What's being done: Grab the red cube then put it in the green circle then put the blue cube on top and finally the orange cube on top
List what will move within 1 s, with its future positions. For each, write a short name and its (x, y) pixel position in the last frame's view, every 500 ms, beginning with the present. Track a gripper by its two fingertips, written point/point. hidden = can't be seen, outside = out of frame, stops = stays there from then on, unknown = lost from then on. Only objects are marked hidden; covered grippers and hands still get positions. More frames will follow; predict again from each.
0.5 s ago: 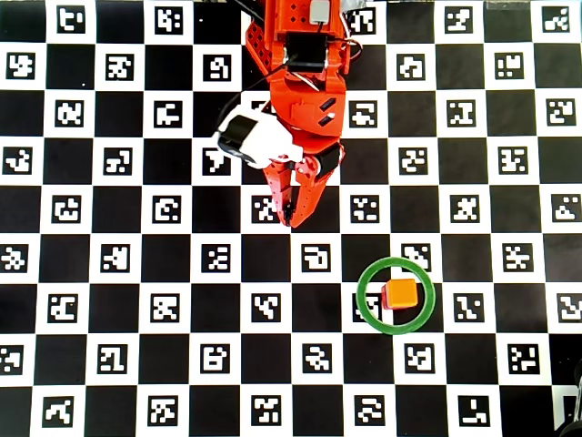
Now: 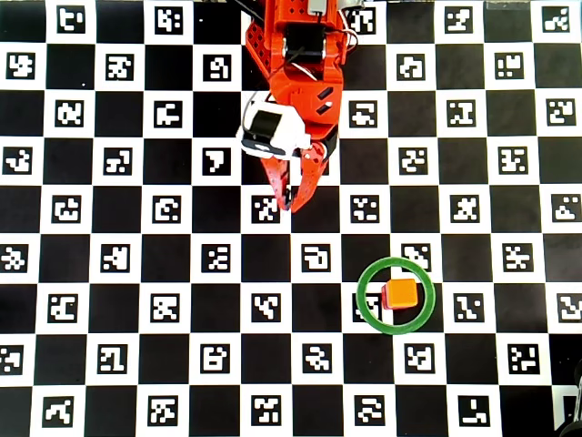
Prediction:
red robot gripper: (284, 209)/(293, 212) (287, 169)/(296, 169) (290, 169)/(299, 169)

